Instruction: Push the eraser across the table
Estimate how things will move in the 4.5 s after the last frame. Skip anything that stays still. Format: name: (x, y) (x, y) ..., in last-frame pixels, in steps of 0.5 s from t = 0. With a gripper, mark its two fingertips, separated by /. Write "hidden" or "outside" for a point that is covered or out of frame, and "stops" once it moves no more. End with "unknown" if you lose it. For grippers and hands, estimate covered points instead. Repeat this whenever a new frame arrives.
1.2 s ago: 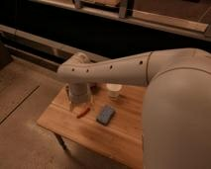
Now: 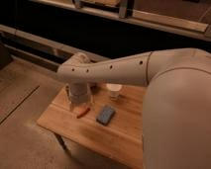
robot's right gripper: (73, 112)/(94, 109) (73, 112)/(94, 109) (73, 112)/(94, 109) (76, 108)/(93, 106) (83, 91)/(86, 90) (83, 84)/(85, 84) (83, 87)/(85, 87) (89, 85)/(90, 85) (78, 85)/(79, 84) (68, 89)/(69, 89)

